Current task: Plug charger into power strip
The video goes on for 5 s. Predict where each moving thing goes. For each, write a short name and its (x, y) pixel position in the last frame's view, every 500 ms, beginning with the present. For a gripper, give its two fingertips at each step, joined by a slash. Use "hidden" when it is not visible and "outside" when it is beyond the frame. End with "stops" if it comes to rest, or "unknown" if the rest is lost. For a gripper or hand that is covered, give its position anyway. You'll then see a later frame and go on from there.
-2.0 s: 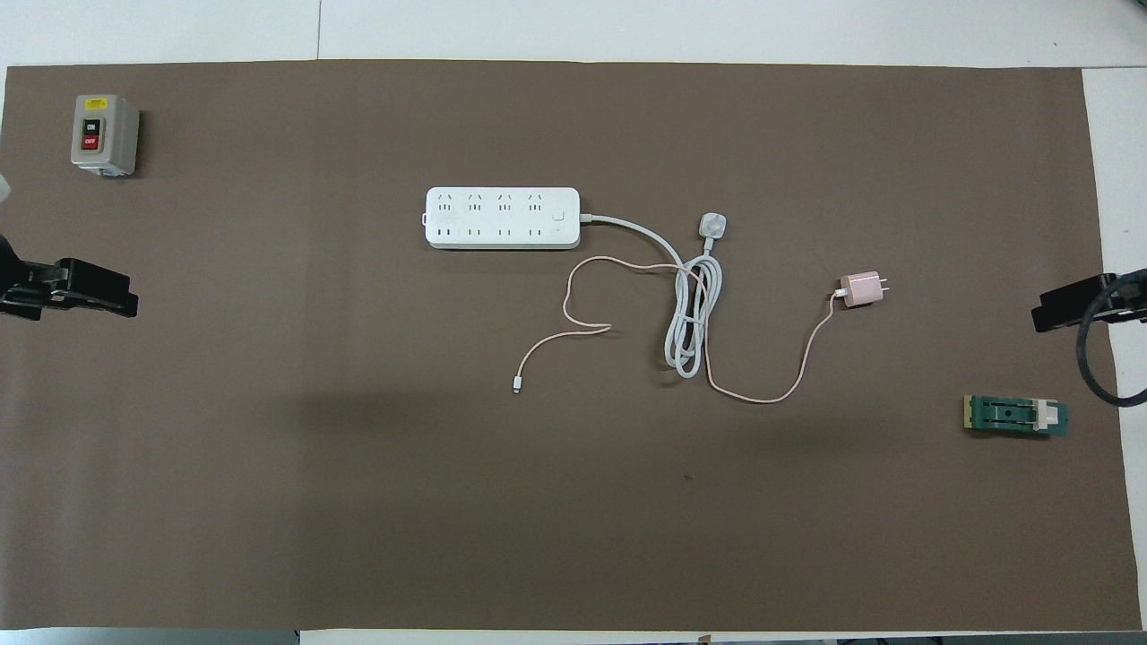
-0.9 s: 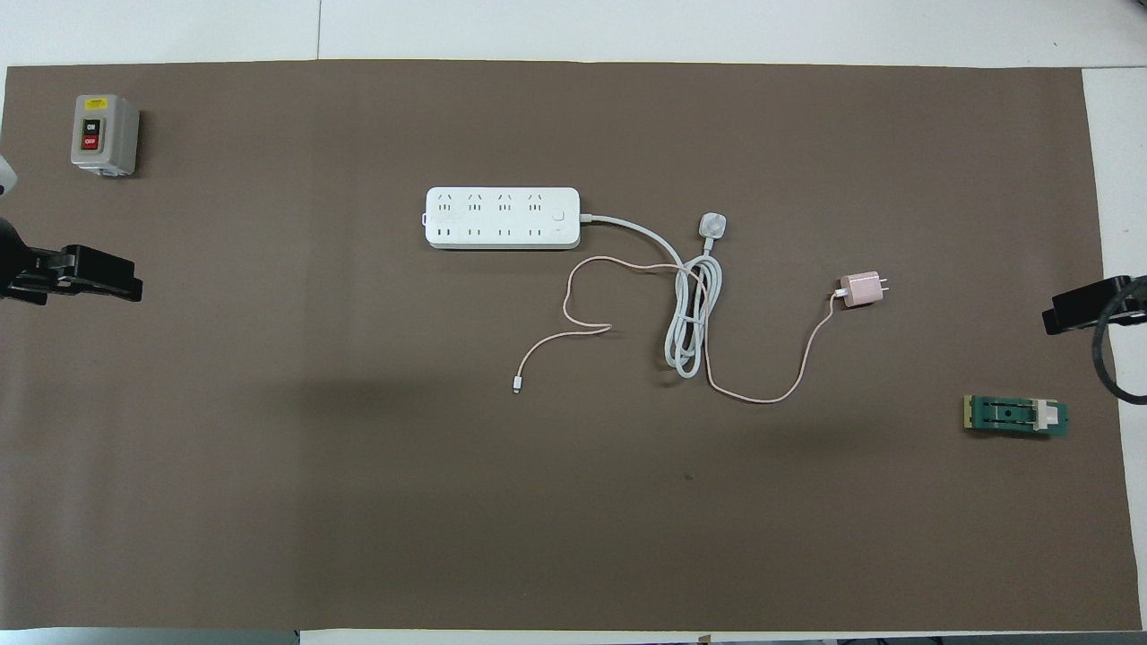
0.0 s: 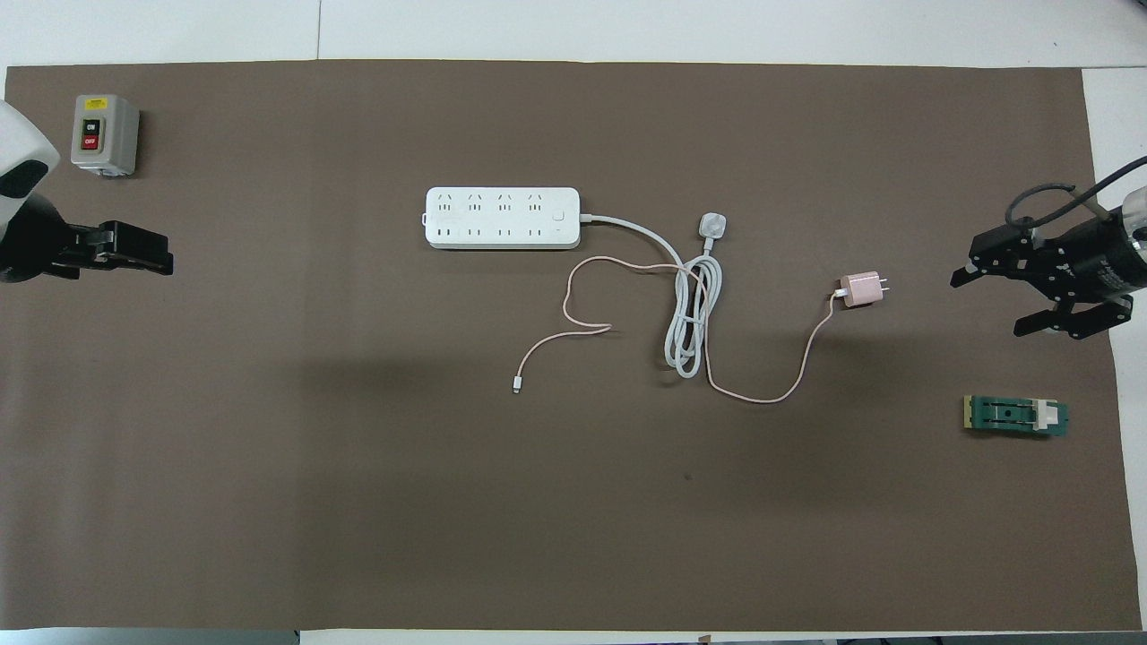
pink charger: (862, 288) (862, 288) (862, 288) (862, 288) (862, 288) (862, 288) (857, 285) (796, 246) (677, 218) (564, 212) (523, 206)
robot's left gripper: (167, 265)/(79, 270) (200, 265)/(114, 271) (272, 277)/(193, 282) (352, 245)/(312, 268) (406, 214)/(398, 245) (421, 205)/(419, 233) (434, 214)/(444, 235) (463, 213)/(476, 238) (467, 209)/(480, 239) (472, 196)/(482, 226) (473, 197)/(482, 226)
robot's right gripper: (999, 321)/(947, 269) (936, 327)/(905, 268) (900, 316)/(877, 258) (883, 311)/(863, 253) (880, 312)/(860, 254) (869, 310)/(855, 266) (862, 300)/(852, 268) (798, 253)/(789, 218) (668, 225)/(665, 190) (570, 233)/(568, 197) (528, 227)/(528, 189)

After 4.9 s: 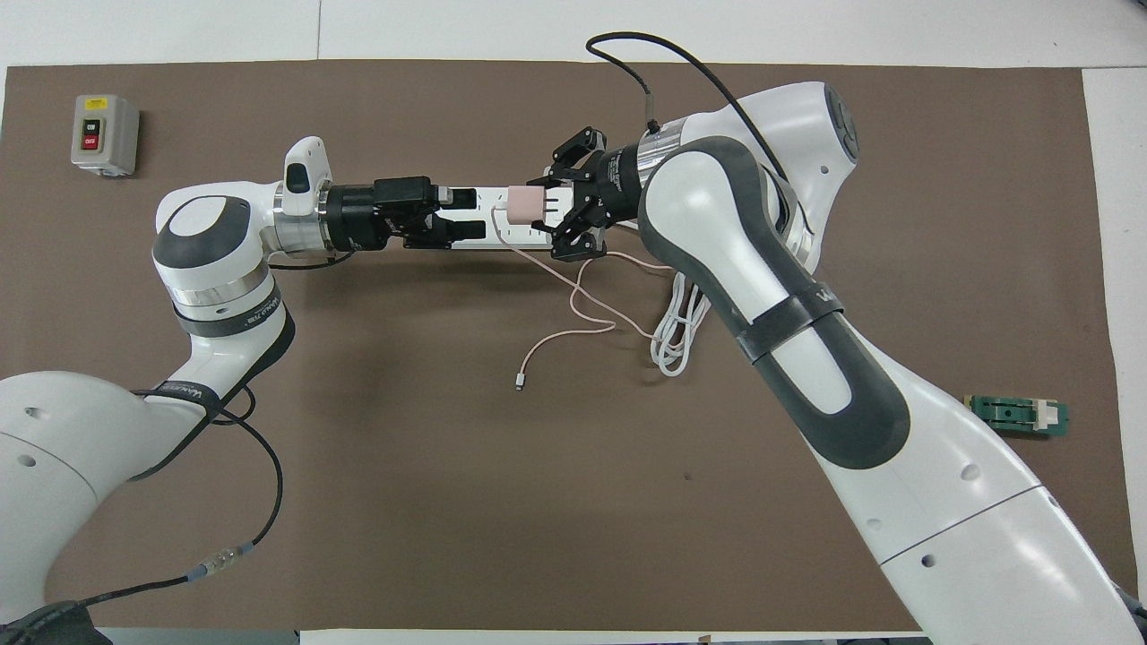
pink charger: (527, 204) (491, 218) (486, 217) (487, 215) (487, 215) (452, 208) (366, 198) (278, 206) (171, 253) (101, 273) (188, 238)
coiled white power cord: (681, 301) (666, 305) (663, 305) (663, 305) (663, 305) (651, 305) (621, 307) (597, 309) stops
robot's left gripper: (473, 197)/(482, 226) (473, 198)/(482, 226) (475, 200)/(484, 225) (483, 206)/(488, 223) (486, 208)/(489, 216) (477, 195)/(479, 202) (397, 166)/(394, 176) (261, 210)/(250, 220) (126, 269)/(108, 277) (115, 253)/(93, 261) (216, 233)/(190, 247)
robot's right gripper: (534, 226)/(534, 188) (495, 241)/(495, 203) (493, 238)/(492, 200) (493, 237)/(493, 199) (494, 237)/(494, 199) (512, 230)/(516, 157) (610, 192)/(614, 115) (734, 201)/(728, 118) (840, 240)/(802, 164) (954, 255)/(885, 208) (1056, 260)/(966, 251)

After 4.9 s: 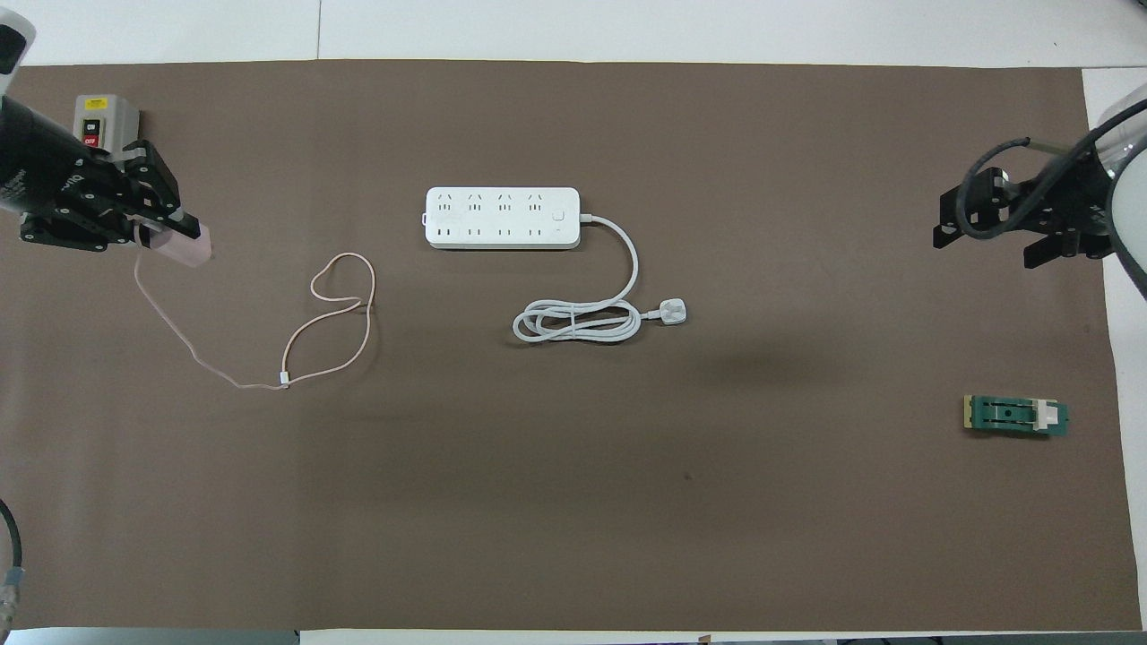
pink charger: (179, 240) (264, 221) (317, 203) (365, 200) (407, 208) (426, 224) (432, 229) (431, 223) (430, 214) (435, 221) (437, 225)
robot's left gripper: (208, 232)/(183, 246) (278, 216)/(254, 234) (332, 184)/(319, 208) (385, 181)/(384, 203) (406, 193)/(406, 214) (420, 210)/(420, 231) (430, 219)/(428, 240) (424, 205)/(423, 226) (426, 198)/(425, 220) (431, 206)/(429, 227) (438, 213)/(436, 233)
robot's right gripper: (1047, 257)/(958, 246) (1133, 294)/(1034, 298) (1140, 314)/(1040, 321) (1145, 301)/(1045, 308) stops

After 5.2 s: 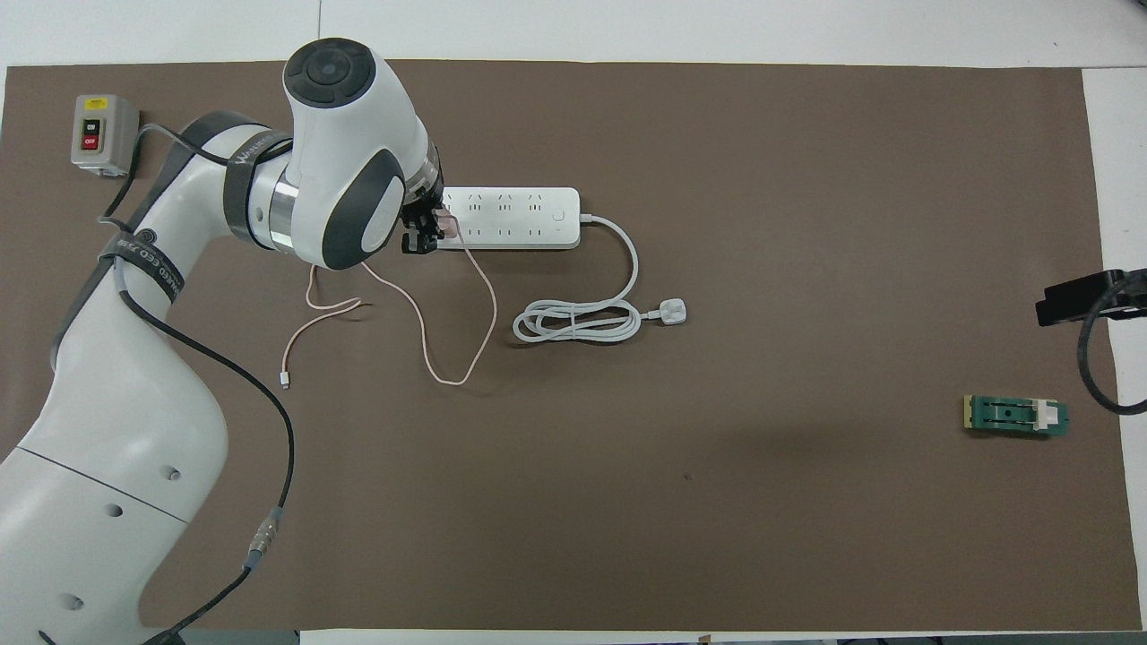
robot's left gripper: (437, 214)/(435, 234) (436, 216)/(434, 236) (436, 216)/(434, 237) (437, 217)/(434, 237) (437, 216)/(434, 236) (436, 215)/(434, 235) (439, 217)/(437, 238) (440, 218)/(438, 238) (398, 168)/(397, 222) (309, 123)/(286, 194) (171, 155)/(104, 201)

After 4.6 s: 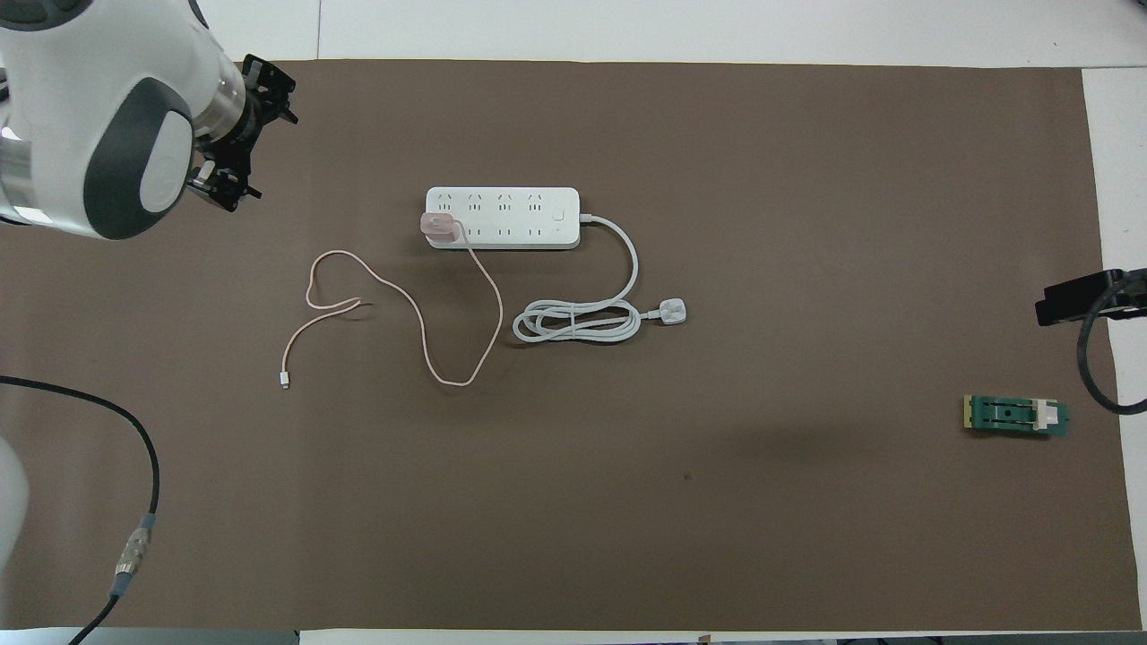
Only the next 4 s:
robot's left gripper: (280, 121)/(246, 189) (148, 174)/(76, 212) (115, 215)/(22, 240) (110, 261)/(11, 280) (99, 259)/(0, 279) (67, 278)/outside (89, 281)/outside (116, 298)/(22, 308) (112, 304)/(16, 314)

